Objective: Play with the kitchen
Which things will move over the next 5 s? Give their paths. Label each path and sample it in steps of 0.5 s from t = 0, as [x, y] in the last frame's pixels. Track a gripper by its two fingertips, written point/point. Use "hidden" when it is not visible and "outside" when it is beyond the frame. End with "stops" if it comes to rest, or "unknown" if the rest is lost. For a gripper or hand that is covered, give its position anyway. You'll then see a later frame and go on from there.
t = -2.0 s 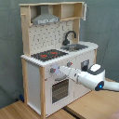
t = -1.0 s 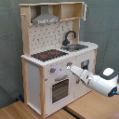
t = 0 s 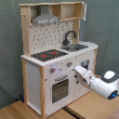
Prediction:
white toy oven door with window and gray handle: [60, 91] [60, 91] [60, 91] [60, 91] [60, 91] [60, 91] [60, 91] [60, 91] [60, 91] [62, 93] [64, 95]
gripper: [72, 69]/[75, 75] [72, 69]/[74, 77] [72, 68]/[73, 76] [71, 68]/[71, 77] [71, 69]/[70, 78] [69, 70]/[69, 79] [67, 71]/[67, 80] [64, 73]/[64, 82] [64, 77]/[64, 77] [66, 78]/[66, 78] [68, 81]/[68, 81]

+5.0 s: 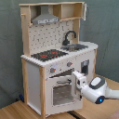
white toy oven door with window and gray handle: [64, 95] [65, 97] stops
gripper: [68, 81]/[68, 81] [70, 83]/[70, 83] [71, 79]/[70, 88] [73, 79]/[72, 88] [74, 78]/[73, 87] [74, 77]/[74, 85] [74, 74]/[75, 82] [74, 72]/[76, 79] [74, 68]/[77, 74] [76, 61]/[80, 67] [78, 54]/[83, 59]

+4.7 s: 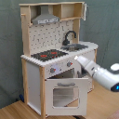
gripper: [76, 59]/[81, 64] [80, 52]/[85, 57] [83, 48]/[89, 54] [85, 49]/[92, 54] [86, 51]/[94, 56] [89, 50]/[98, 55] [90, 49]/[100, 54] [91, 53]/[101, 57] [89, 60]/[99, 63] [86, 64]/[97, 67] [84, 66]/[94, 69]

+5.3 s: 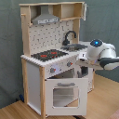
white toy oven door with window and gray handle: [66, 97] [66, 97] [66, 97] [66, 98] [66, 98] [66, 100] [66, 101] [66, 102] [65, 102] [65, 104] [65, 104]
gripper: [82, 68]/[92, 70] [80, 72]/[90, 74] [78, 75]/[88, 77] [77, 80]/[88, 82] [77, 84]/[88, 86] [77, 86]/[87, 89] [76, 88]/[87, 92] [79, 90]/[84, 91] [82, 92]/[82, 92] [81, 93]/[81, 93] [76, 90]/[87, 95]

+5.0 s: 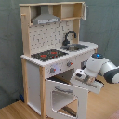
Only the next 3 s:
gripper: [76, 90]/[87, 95] [74, 85]/[85, 90] [74, 82]/[85, 87] [75, 79]/[85, 84] [77, 75]/[87, 80] [79, 72]/[89, 77] [82, 69]/[92, 73]

